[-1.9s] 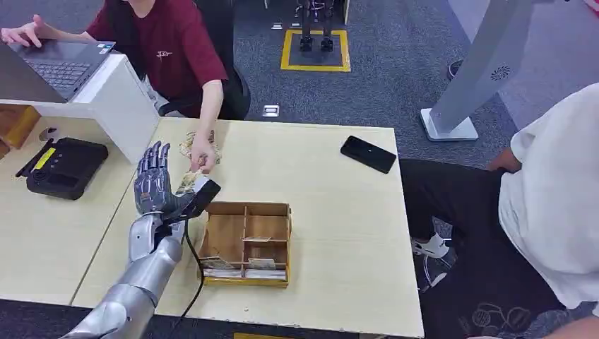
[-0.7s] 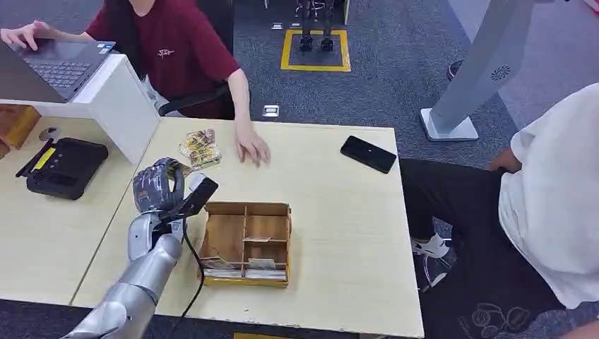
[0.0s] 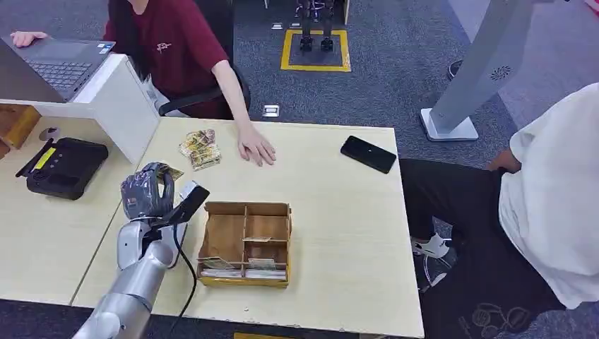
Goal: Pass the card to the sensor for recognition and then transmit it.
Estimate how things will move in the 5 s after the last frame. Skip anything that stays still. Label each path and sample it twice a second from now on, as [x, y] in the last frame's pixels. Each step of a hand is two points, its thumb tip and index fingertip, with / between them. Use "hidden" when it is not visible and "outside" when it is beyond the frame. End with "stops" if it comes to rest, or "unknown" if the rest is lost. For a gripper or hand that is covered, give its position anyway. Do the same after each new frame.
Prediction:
yellow picture card: [169, 173] [162, 186] [156, 193] [155, 199] [153, 203] [151, 206] [149, 209] [152, 209] [163, 205] [173, 200] [184, 198]
white card reader: [167, 241] [167, 241] [167, 241] [167, 241] [167, 241] [167, 241] [167, 237] [169, 232] [175, 233] [181, 234] [184, 234]
five-fingered robot hand: [168, 173]/[162, 167] [161, 186]/[155, 180] [155, 193]/[151, 187] [154, 199]/[149, 192] [151, 203]/[146, 197] [149, 208]/[143, 200] [148, 211]/[141, 203] [149, 210]/[143, 203] [157, 205]/[150, 198] [165, 200]/[158, 192] [175, 197]/[169, 189]
right hand of person in red: [247, 159]/[260, 166] [249, 159]/[261, 166] [250, 159]/[261, 166] [250, 159]/[261, 166] [217, 168]/[235, 179] [163, 192]/[192, 210] [155, 206]/[186, 222] [166, 197]/[194, 208] [199, 178]/[221, 186] [233, 158]/[247, 164] [253, 146]/[263, 151]

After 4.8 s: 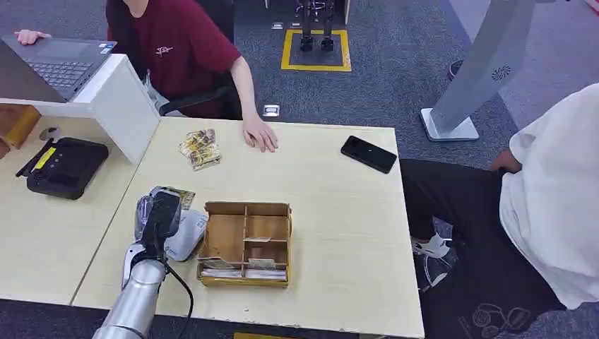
yellow picture card: [180, 198] [191, 198] [197, 198] [193, 198] [194, 200] [208, 207] [204, 199] [197, 196] [202, 196] [205, 197] [204, 204]
wooden compartment box: [245, 243] [245, 243] [245, 243] [245, 243] [245, 243] [255, 255] stops
five-fingered robot hand: [169, 197]/[163, 189] [183, 197]/[179, 189] [190, 197]/[187, 187] [186, 196]/[183, 185] [190, 200]/[194, 192] [200, 206]/[202, 198] [197, 198]/[196, 188] [190, 194]/[187, 184] [194, 195]/[193, 185] [197, 196]/[197, 186] [198, 202]/[197, 193]
right hand of person in red: [253, 146]/[263, 151] [253, 146]/[263, 151] [253, 146]/[263, 151] [253, 146]/[263, 151] [253, 146]/[263, 151] [253, 146]/[263, 151] [253, 146]/[263, 151] [253, 146]/[263, 151] [249, 141]/[258, 146] [241, 137]/[247, 136] [239, 136]/[244, 137]

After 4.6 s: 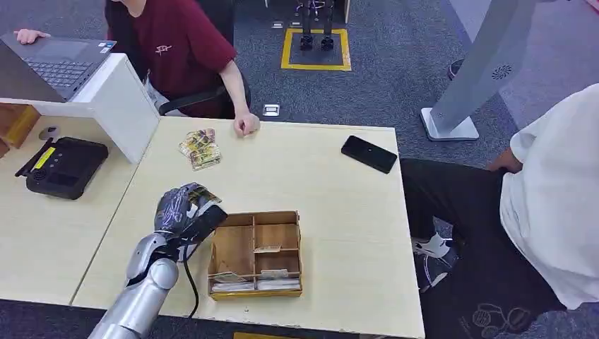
yellow picture card: [205, 198] [204, 205] [202, 213] [195, 214] [186, 212] [183, 213] [187, 217] [191, 221] [203, 201] [203, 149] [205, 128]
white handheld device: hidden hidden hidden hidden hidden hidden hidden hidden [511, 310] [469, 297] [454, 290]
five-fingered robot hand: [197, 196]/[197, 186] [198, 204]/[197, 195] [199, 213]/[196, 203] [193, 215]/[189, 206] [184, 212]/[179, 203] [181, 213]/[176, 204] [185, 216]/[181, 208] [189, 220]/[185, 211] [200, 200]/[195, 192] [200, 149]/[194, 140] [195, 125]/[186, 106]
right hand of person in red: [240, 136]/[245, 134] [239, 136]/[244, 137] [238, 137]/[243, 140] [236, 137]/[246, 140] [237, 137]/[244, 141] [237, 137]/[245, 141] [238, 137]/[246, 141] [239, 137]/[247, 142] [240, 137]/[247, 142] [233, 134]/[240, 143] [229, 135]/[236, 144]
right hand of person in white, with wristwatch: outside outside outside outside outside outside outside [542, 332]/[550, 338] [517, 307]/[517, 323] [459, 279]/[454, 301] [446, 272]/[436, 296]

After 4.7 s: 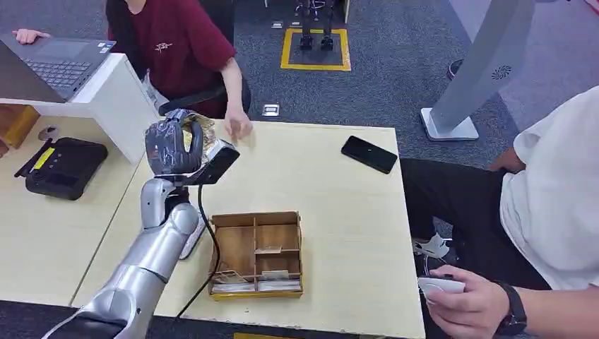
yellow picture card: [199, 124] [208, 130] [217, 137] [226, 143] [222, 143] [218, 143] stops
wooden compartment box: [255, 255] [255, 255] [255, 255] [255, 255] [255, 255] [255, 255] [255, 255] [255, 255] [252, 250] [253, 243] [254, 242]
white handheld device: [441, 288] [462, 291] [483, 293] [504, 295] hidden hidden hidden hidden hidden hidden hidden
five-fingered robot hand: [196, 123]/[190, 114] [194, 126]/[184, 100] [193, 130]/[178, 86] [192, 134]/[171, 72] [216, 162]/[204, 99] [240, 190]/[236, 126] [264, 218]/[269, 153] [259, 223]/[265, 162] [251, 235]/[255, 179] [241, 242]/[247, 192] [242, 255]/[245, 200]
right hand of person in red: [228, 133]/[235, 143] [229, 136]/[236, 144] [230, 139]/[238, 145] [231, 142]/[240, 146] [228, 143]/[236, 148] [224, 143]/[233, 149] [221, 143]/[229, 151] [197, 173]/[208, 192] [212, 199]/[227, 205] [209, 187]/[224, 194] [234, 158]/[246, 168]
right hand of person in white, with wristwatch: [431, 272]/[426, 293] [455, 272]/[442, 297] [478, 273]/[459, 301] [502, 273]/[475, 305] outside outside outside outside [587, 284]/[591, 298] [583, 291]/[588, 306] outside

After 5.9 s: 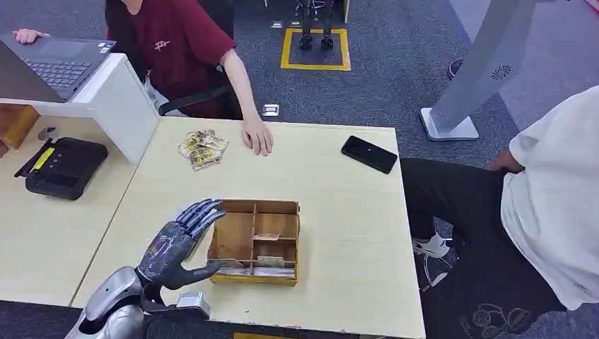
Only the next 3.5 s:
five-fingered robot hand: [222, 263]/[226, 213] [214, 271]/[220, 221] [210, 274]/[217, 225] [207, 275]/[218, 229] [210, 281]/[224, 234] [209, 285]/[228, 239] stops
right hand of person in red: [248, 147]/[257, 155] [193, 181]/[216, 191] [166, 204]/[196, 210] [168, 210]/[197, 208] [209, 177]/[229, 170] [242, 157]/[256, 157] [250, 155]/[261, 157] [251, 154]/[261, 157]

